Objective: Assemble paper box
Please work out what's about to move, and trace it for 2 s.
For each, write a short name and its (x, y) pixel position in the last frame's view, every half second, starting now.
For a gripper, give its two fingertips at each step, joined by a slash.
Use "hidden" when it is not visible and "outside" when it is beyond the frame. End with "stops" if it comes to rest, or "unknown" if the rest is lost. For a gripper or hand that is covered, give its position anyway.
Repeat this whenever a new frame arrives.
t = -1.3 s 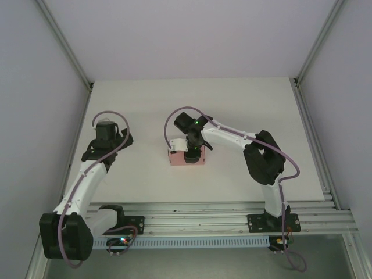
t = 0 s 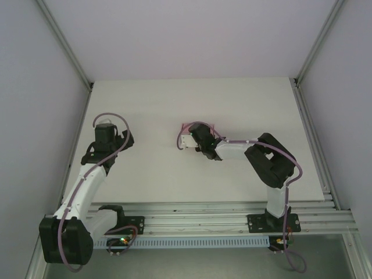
robot's left gripper: (106, 142)/(126, 134) (106, 140)/(126, 133) (106, 137)/(128, 132) (106, 134)/(126, 131) (107, 132)/(127, 129)
robot's right gripper: (200, 139)/(199, 126) (202, 158)/(201, 137) (238, 126)/(259, 119) (248, 132)/(267, 131) (248, 128)/(268, 128)

